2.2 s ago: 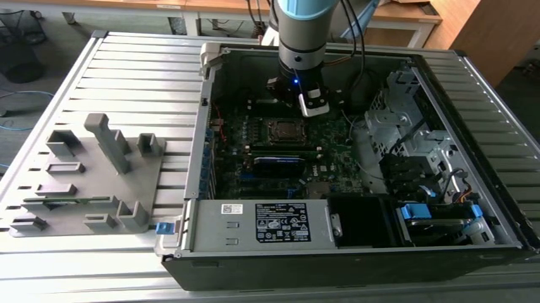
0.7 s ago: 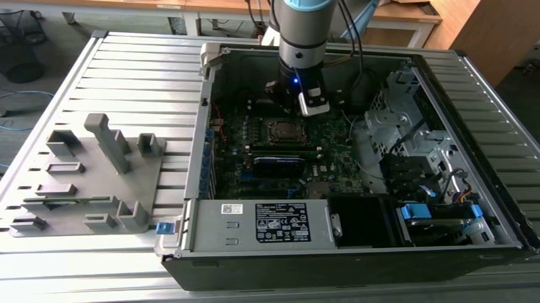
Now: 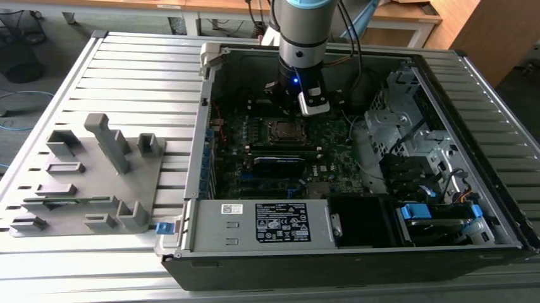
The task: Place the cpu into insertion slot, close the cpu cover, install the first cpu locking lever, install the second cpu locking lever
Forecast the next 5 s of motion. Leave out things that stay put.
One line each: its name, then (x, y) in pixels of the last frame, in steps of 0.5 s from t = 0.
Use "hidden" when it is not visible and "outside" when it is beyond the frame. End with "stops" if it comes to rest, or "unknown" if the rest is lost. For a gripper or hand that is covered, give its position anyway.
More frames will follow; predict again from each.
metal cpu socket cover: (286, 119) (286, 122) (286, 126) (286, 130) stops

